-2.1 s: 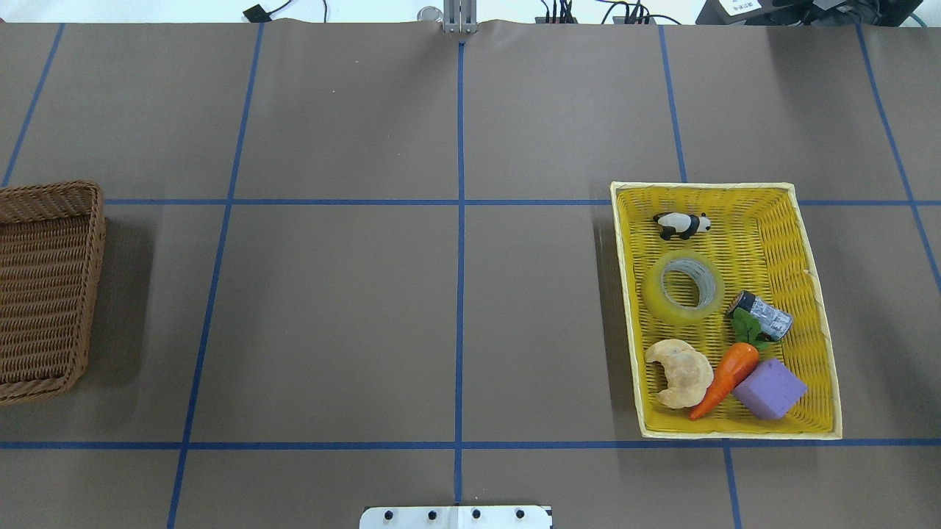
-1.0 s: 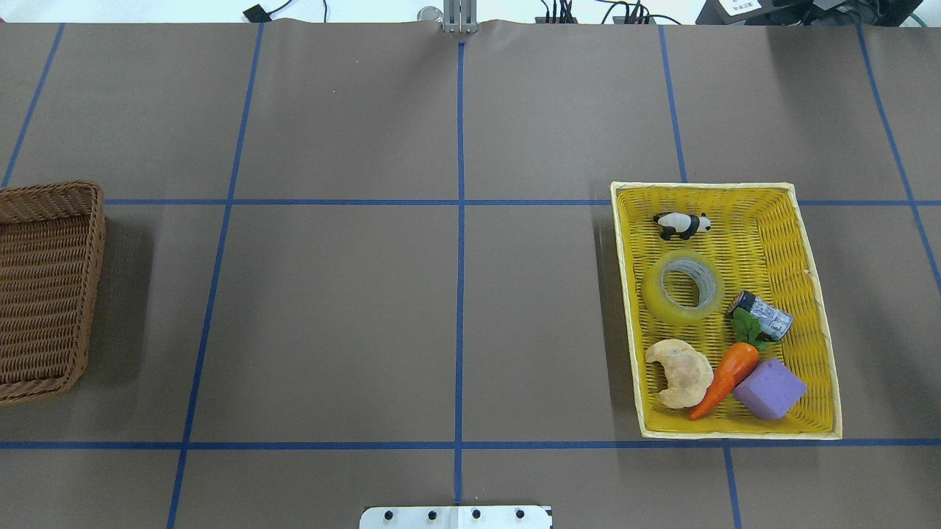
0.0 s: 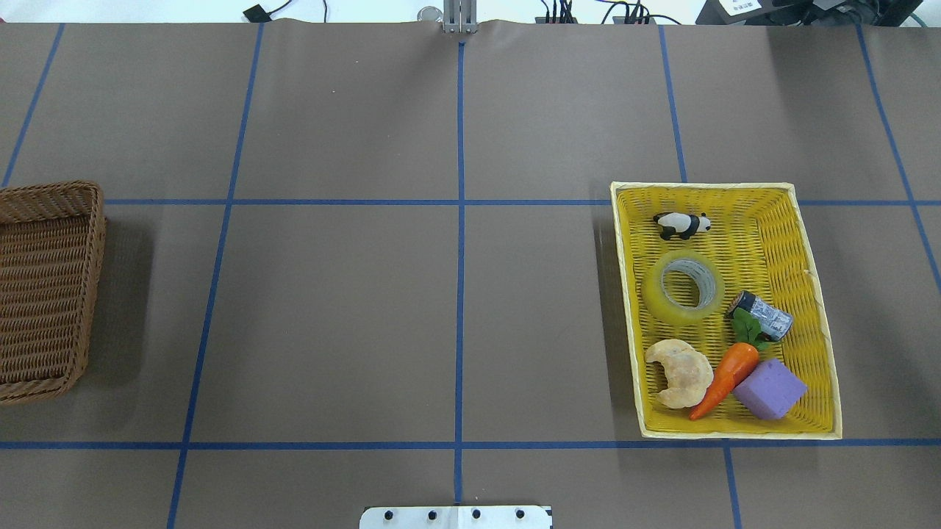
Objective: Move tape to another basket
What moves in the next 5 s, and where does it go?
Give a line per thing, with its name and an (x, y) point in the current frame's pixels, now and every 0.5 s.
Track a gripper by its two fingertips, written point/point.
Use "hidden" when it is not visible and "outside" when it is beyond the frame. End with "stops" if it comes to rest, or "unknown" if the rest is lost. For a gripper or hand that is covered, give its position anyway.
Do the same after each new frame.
yellow tape roll: (684, 287) (684, 287) (684, 287) (684, 287) (684, 287) (684, 287) (683, 287) (681, 288) (684, 271) (671, 252) (636, 256)
robot's right gripper: outside (920, 220)/outside (866, 240)/(909, 221) (766, 246)/(802, 221) (705, 265)/(740, 238) (697, 283)/(730, 256) (690, 289)/(720, 265) (700, 283)/(708, 277) (710, 252)/(718, 247) (687, 245)/(694, 242) (646, 254)/(651, 253)

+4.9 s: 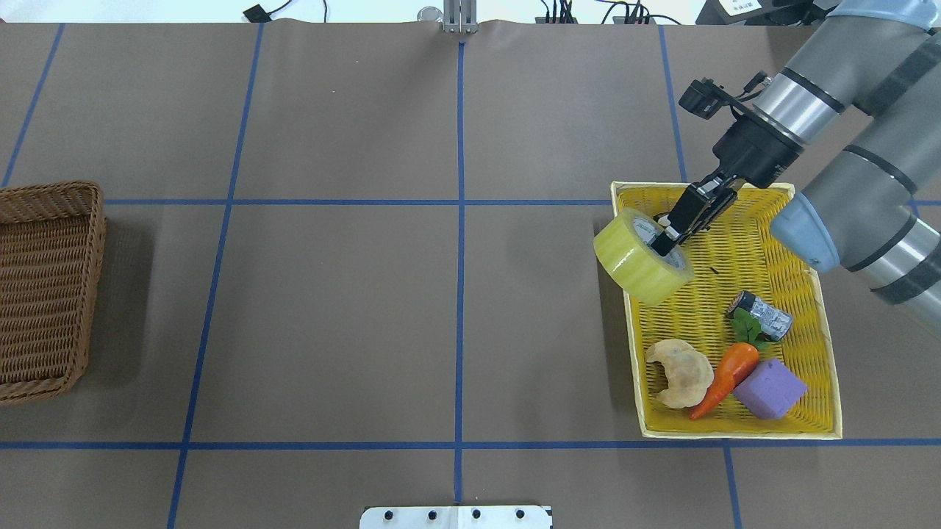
yellow tape roll: (643, 256) (616, 257) (567, 270) (517, 285) (479, 301) (445, 304) (413, 303) (381, 303) (372, 310) stops
robot's left gripper: outside outside outside outside outside outside (38, 188)/(71, 183) (90, 204)/(111, 195) (219, 225)/(233, 201) (272, 247)/(273, 203) (310, 270)/(299, 216)
robot's right gripper: (656, 253)/(662, 251) (627, 254)/(631, 253) (591, 262)/(598, 256) (538, 275)/(547, 271) (504, 294)/(513, 292) (438, 314)/(447, 315) (412, 303)/(420, 308) (402, 313)/(410, 317) (392, 322)/(399, 327) (396, 324)/(401, 330) (389, 324)/(393, 330)

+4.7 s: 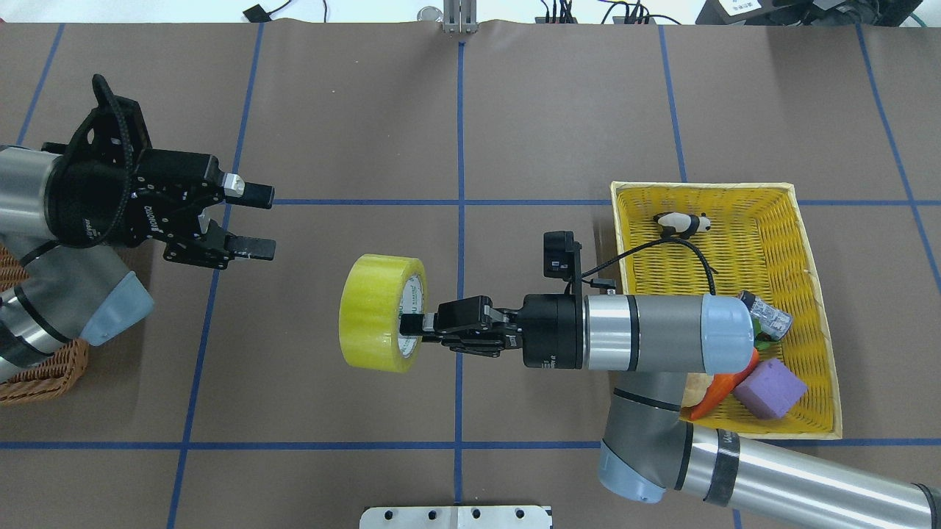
yellow tape roll: (384, 313) (365, 308) (346, 302) (338, 299) (335, 295) (331, 293) (320, 290) (271, 237) (222, 185) (142, 160) (52, 168)
robot's left gripper: (291, 255)/(285, 203) (314, 276)/(302, 223) (316, 277)/(303, 225) (317, 276)/(305, 232) (319, 278)/(308, 238) (326, 273)/(322, 257) (324, 276)/(321, 264) (308, 255)/(304, 244) (234, 176)/(231, 167) (145, 123)/(147, 116) (59, 157)/(66, 154)
robot's right gripper: (400, 325)/(404, 331) (379, 320)/(383, 326) (360, 315)/(365, 321) (352, 310)/(356, 317) (350, 310)/(355, 316) (347, 304)/(351, 312) (359, 283)/(372, 317) (435, 247)/(449, 273) (508, 206)/(532, 214) (638, 194)/(669, 196) (772, 181)/(808, 178)

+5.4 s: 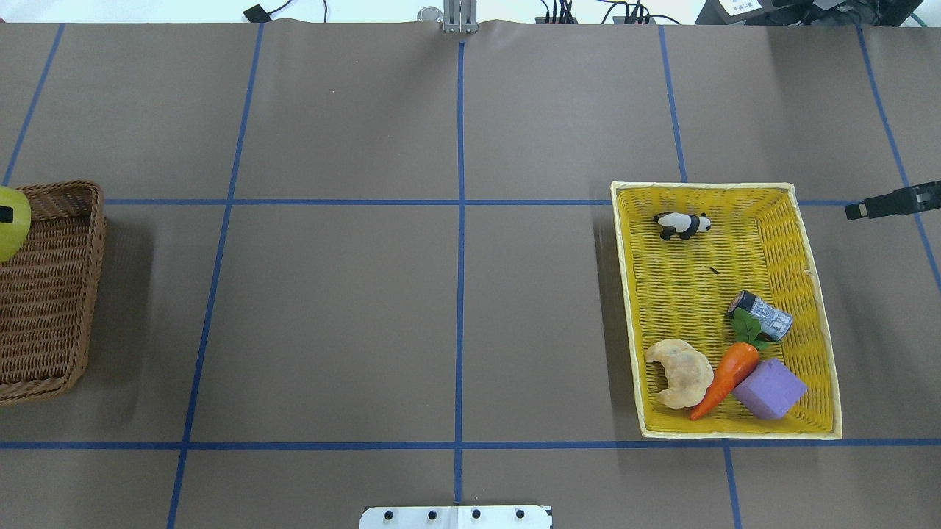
yellow tape roll: (0, 225) (0, 261) (0, 272) (15, 270) (26, 270) (33, 271) stops
robot's left gripper: (2, 218)/(13, 216) (6, 255)/(19, 253) (10, 263)/(23, 261) (29, 258)/(42, 257) (45, 261)/(58, 260) (36, 262)/(67, 260) (12, 235)/(67, 234) outside outside outside outside
robot's right gripper: (846, 214)/(887, 205) (888, 222)/(935, 211) (912, 213)/outside (913, 214)/outside (913, 216)/outside (912, 216)/outside (916, 189)/outside outside outside outside outside

